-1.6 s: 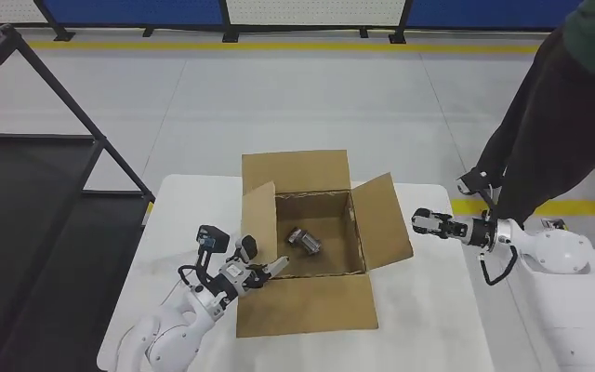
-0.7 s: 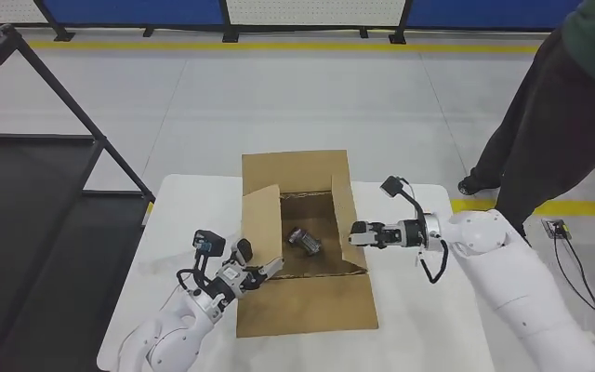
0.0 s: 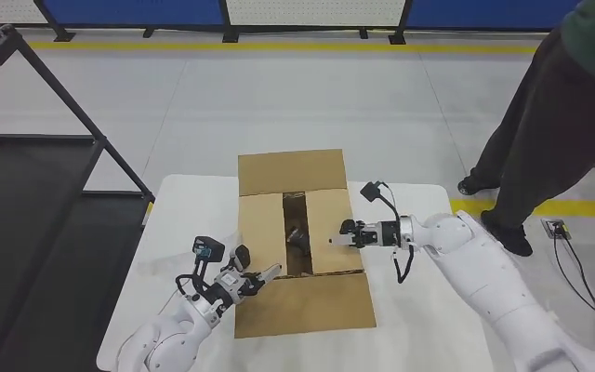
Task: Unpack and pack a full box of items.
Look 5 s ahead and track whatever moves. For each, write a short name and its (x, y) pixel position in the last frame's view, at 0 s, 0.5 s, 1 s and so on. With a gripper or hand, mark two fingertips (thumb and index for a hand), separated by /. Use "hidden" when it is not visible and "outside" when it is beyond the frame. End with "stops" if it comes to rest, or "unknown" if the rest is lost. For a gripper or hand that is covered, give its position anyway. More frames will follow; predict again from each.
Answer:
brown cardboard box: (301, 241) (299, 241) (294, 243) (282, 249) (282, 249) (283, 248) (287, 246) (288, 246) (289, 246) (290, 241) (291, 233)
clear tape strip: (191, 259) (189, 258) (187, 255) (183, 247) (183, 247) (183, 248) (183, 251) (183, 253) stops
small dark shiny item: (301, 241) (300, 242) (296, 244) (284, 248) (276, 251) (274, 253) (278, 252) (280, 251) (281, 250) stops
robot's left gripper: (243, 249)/(281, 268) (242, 251)/(281, 271) (239, 248)/(279, 269) (218, 239)/(258, 260) (147, 269)/(180, 285) (193, 303)/(216, 334) (209, 303)/(222, 342) (210, 286)/(220, 317) (188, 288)/(201, 311) (226, 326)/(218, 342) (225, 300)/(206, 312)
robot's right gripper: (331, 241)/(339, 229) (364, 225)/(368, 216) (348, 262)/(354, 251) (353, 256)/(356, 240) (362, 232)/(367, 221) (350, 196)/(366, 196) (335, 187)/(355, 185) (342, 177)/(361, 174) (355, 160)/(375, 162) (348, 154)/(374, 154) (327, 169)/(355, 169)

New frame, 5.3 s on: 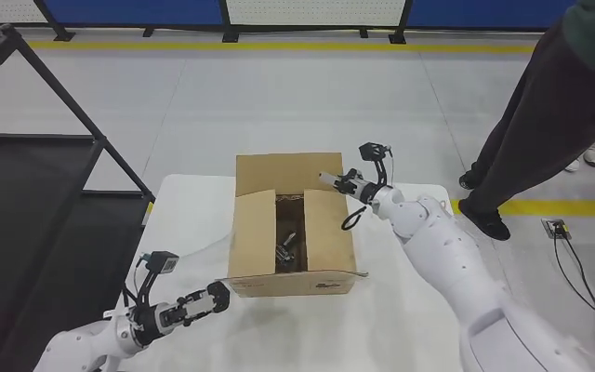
brown cardboard box: (292, 229) (292, 229) (284, 232) (284, 232) (284, 232) (283, 239) (281, 247) (281, 252) stops
robot's left gripper: (228, 291)/(212, 301) (228, 288)/(213, 298) (233, 278)/(232, 291) (234, 268)/(239, 277) (234, 267)/(239, 274) (238, 269)/(243, 277) (237, 264)/(252, 269) (244, 258)/(264, 263) (249, 247)/(272, 250) (201, 230)/(217, 219) (172, 251)/(189, 234)
robot's right gripper: (319, 175)/(349, 176) (321, 175)/(351, 177) (323, 175)/(345, 179) (325, 171)/(348, 174) (317, 186)/(343, 190) (318, 183)/(337, 183) (325, 185)/(335, 182) (317, 204)/(335, 215) (311, 200)/(328, 228) (315, 215)/(326, 240) (315, 219)/(327, 240)

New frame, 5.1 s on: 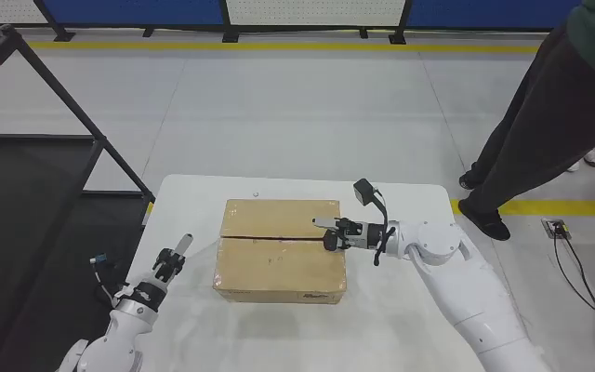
clear tape strip: (181, 261) (181, 261) (179, 261) (174, 256) (169, 250) (164, 244) (164, 234) (164, 224) (200, 207) (238, 203) (250, 203)
robot's left gripper: (173, 254)/(190, 235) (191, 280)/(195, 252) (195, 267)/(194, 233) (168, 250)/(161, 219) (126, 247)/(116, 215) (102, 247)/(86, 215) (96, 234)/(83, 206) (120, 210)/(123, 191) (186, 189)/(217, 177) (236, 194)/(286, 194) (241, 193)/(291, 192)
robot's right gripper: (315, 219)/(327, 240) (315, 219)/(327, 240) (315, 219)/(327, 240) (315, 219)/(327, 240) (314, 220)/(326, 240) (310, 219)/(324, 240) (311, 220)/(324, 241) (313, 218)/(325, 239) (320, 220)/(329, 241) (328, 229)/(335, 248) (346, 202)/(339, 224)

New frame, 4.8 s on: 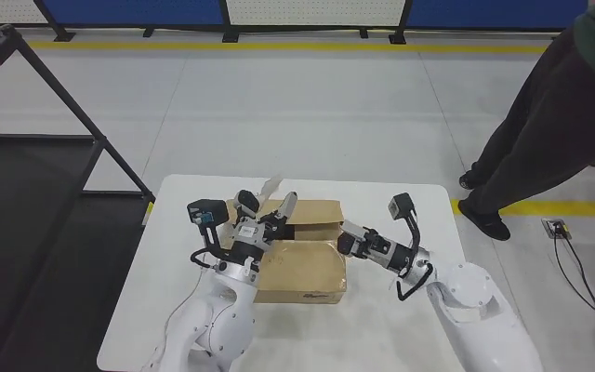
clear tape strip: (250, 205) (251, 200) (254, 201) (261, 206) (268, 201) (268, 196) (267, 195) (267, 195) (256, 202) (248, 208) (251, 210)
robot's left gripper: (245, 194)/(296, 195) (234, 192)/(282, 188) (238, 191)/(287, 186) (263, 196)/(319, 204) (279, 212)/(333, 233) (273, 206)/(329, 225) (163, 195)/(190, 178) (177, 201)/(196, 186) (224, 204)/(233, 180) (244, 204)/(262, 179) (257, 199)/(275, 176)
robot's right gripper: (343, 223)/(340, 239) (325, 194)/(330, 225) (317, 209)/(326, 239) (322, 210)/(330, 240) (333, 200)/(338, 231) (328, 203)/(332, 232) (327, 207)/(333, 234) (327, 213)/(335, 236) (324, 219)/(334, 240) stops

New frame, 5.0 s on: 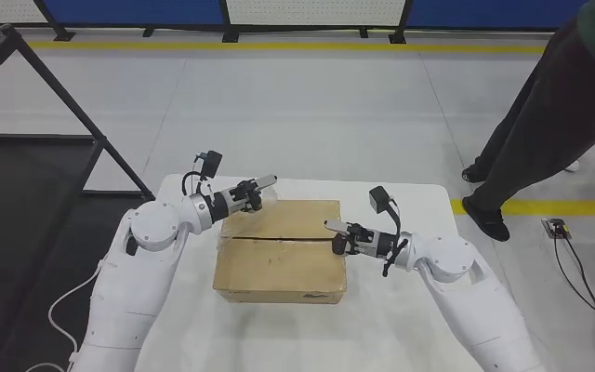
clear tape strip: (251, 210) (258, 211) (264, 216) (268, 219) (268, 219) (268, 220) (270, 225) (271, 222) (269, 221) (269, 224) (271, 226)
human hand on the left: outside outside outside outside outside outside outside outside (589, 36)/(593, 78) (572, 42)/(593, 86) (553, 47)/(591, 85)
robot's left gripper: (257, 199)/(275, 176) (271, 206)/(294, 189) (284, 223)/(309, 214) (273, 206)/(291, 195) (242, 194)/(250, 169) (269, 207)/(291, 187) (275, 218)/(300, 202) (275, 215)/(299, 199) (263, 207)/(278, 186) (250, 218)/(258, 198) (253, 221)/(262, 197)
robot's right gripper: (326, 222)/(335, 243) (327, 223)/(336, 244) (328, 221)/(336, 243) (328, 220)/(336, 241) (329, 221)/(337, 242) (330, 222)/(338, 243) (329, 221)/(337, 242) (330, 210)/(331, 230) (328, 207)/(328, 228) (334, 206)/(333, 227) (335, 209)/(335, 230)

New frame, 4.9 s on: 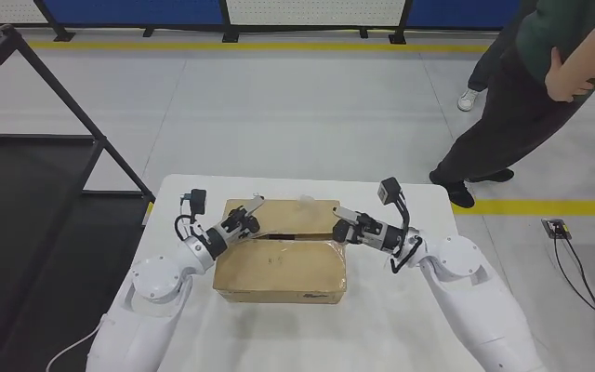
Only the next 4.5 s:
clear tape strip: (271, 225) (273, 230) (274, 234) (274, 234) (276, 238) stops
human hand on the left: (555, 48)/(592, 86) (546, 43)/(585, 79) (532, 33)/(571, 65) (489, 6)/(529, 29) (451, 0)/(493, 18) (400, 0)/(438, 12) (374, 0)/(409, 5) outside outside outside
human hand on the right: outside outside outside outside outside outside outside outside (511, 15)/(513, 21) (500, 11)/(502, 17)
robot's left gripper: (252, 220)/(261, 197) (259, 226)/(270, 204) (259, 226)/(270, 204) (260, 226)/(270, 203) (260, 226)/(270, 204) (251, 221)/(257, 198) (195, 216)/(188, 192) (172, 229)/(156, 205) (172, 237)/(157, 213) (175, 239)/(162, 214)
robot's right gripper: (336, 208)/(335, 229) (332, 205)/(332, 222) (290, 212)/(305, 221) (285, 202)/(308, 214) (298, 217)/(326, 226) (305, 214)/(328, 237) (288, 209)/(307, 233) (257, 211)/(280, 236) (234, 211)/(256, 235) (214, 218)/(239, 240)

